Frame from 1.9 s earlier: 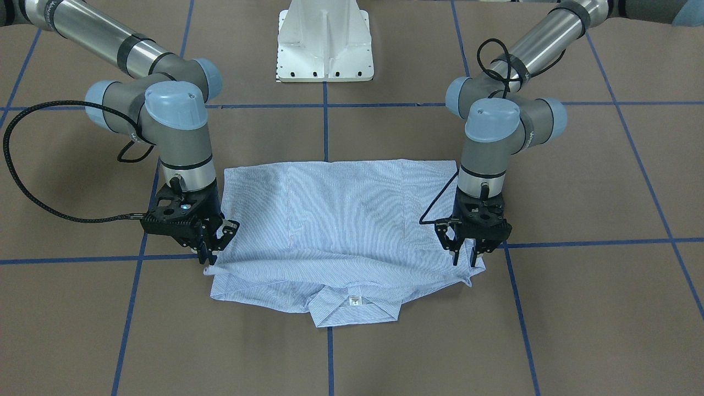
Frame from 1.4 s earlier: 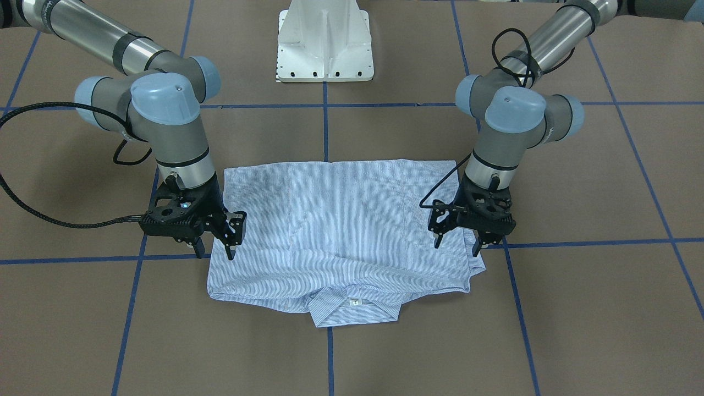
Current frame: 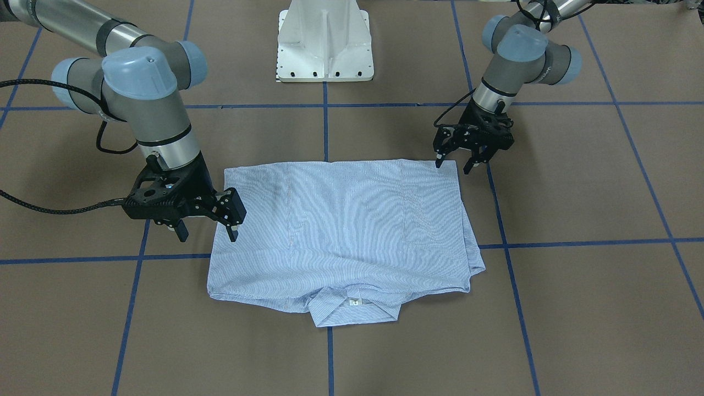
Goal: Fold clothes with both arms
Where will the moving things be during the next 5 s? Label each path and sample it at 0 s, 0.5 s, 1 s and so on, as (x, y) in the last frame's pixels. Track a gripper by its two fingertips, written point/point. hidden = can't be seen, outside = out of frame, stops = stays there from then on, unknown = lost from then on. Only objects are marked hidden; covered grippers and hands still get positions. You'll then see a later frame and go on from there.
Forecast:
light blue striped shirt: (344, 235) (344, 235) (354, 237) (365, 238) (394, 258) (409, 272) stops
robot's left gripper: (463, 173)/(437, 167) (455, 169)/(434, 164) (445, 166)/(442, 165) (469, 180)/(468, 180) (532, 280)/(531, 280) (538, 355)/(537, 355) (559, 342)/(524, 334) (571, 316)/(521, 305) (571, 313)/(522, 302) stops
robot's right gripper: (234, 240)/(188, 240) (234, 240)/(188, 240) (235, 238)/(189, 238) (240, 235)/(195, 235) (246, 231)/(201, 232) (260, 221)/(216, 222) (299, 200)/(260, 196) (321, 178)/(290, 171) (316, 181)/(297, 176) (318, 189)/(298, 183) (318, 194)/(299, 188)

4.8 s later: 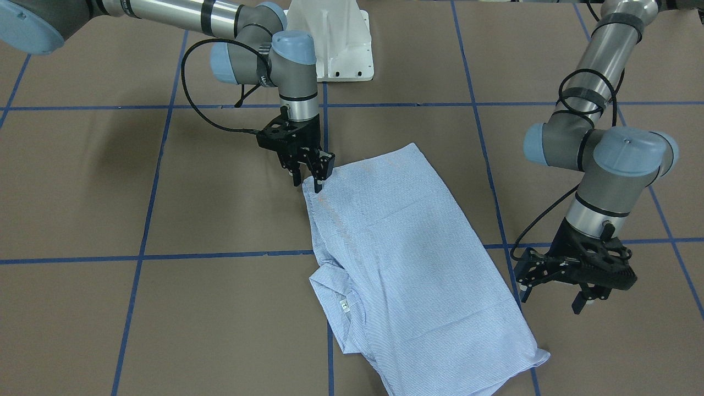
light blue striped shirt: (409, 275) (409, 274) (408, 274) (408, 273) (408, 272) (407, 272) (407, 272) (407, 272) (407, 272) (394, 253) (375, 228)
robot's left gripper: (573, 311)/(524, 300) (573, 310)/(525, 299) (569, 302)/(521, 291) (514, 204)/(477, 194) (451, 145)/(424, 142) (431, 150)/(413, 152) (425, 156)/(411, 158) (421, 150)/(407, 152) (419, 147)/(405, 149) (413, 148)/(409, 149) (403, 138)/(403, 138)
robot's right gripper: (318, 193)/(299, 187) (317, 193)/(306, 190) (315, 188)/(314, 188) (313, 177)/(313, 177) (313, 176)/(313, 176) (314, 176)/(313, 176) (314, 176)/(313, 176) (313, 176)/(312, 176) (313, 175)/(312, 175) (313, 174)/(312, 174) (302, 161)/(301, 161)

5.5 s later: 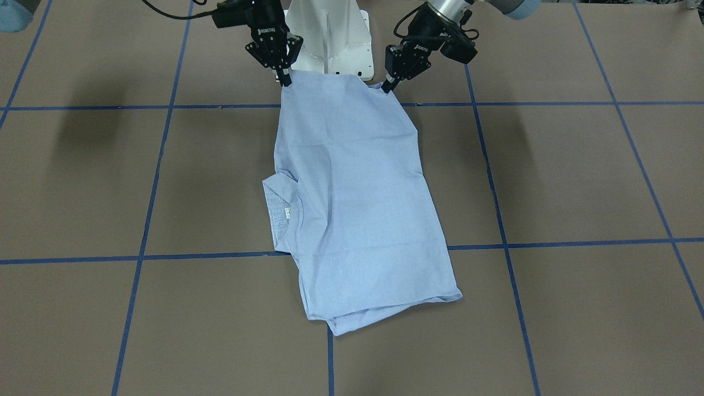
light blue striped shirt: (355, 201) (349, 190) (343, 179) (340, 178) (344, 207) (343, 222) stops
robot's left gripper: (385, 92)/(385, 92) (382, 38)/(381, 38) (388, 62)/(388, 62) (394, 136)/(394, 136) (411, 205)/(411, 205) (408, 255)/(407, 255) (439, 279)/(415, 280) (516, 243)/(469, 234) (657, 192)/(602, 178) outside/(703, 145) outside
robot's right gripper: (288, 86)/(287, 86) (274, 34)/(273, 34) (272, 69)/(271, 69) (283, 138)/(282, 138) (290, 207)/(289, 207) (288, 231)/(287, 231) (282, 252)/(259, 247) (200, 251)/(149, 249) (6, 203)/outside outside outside

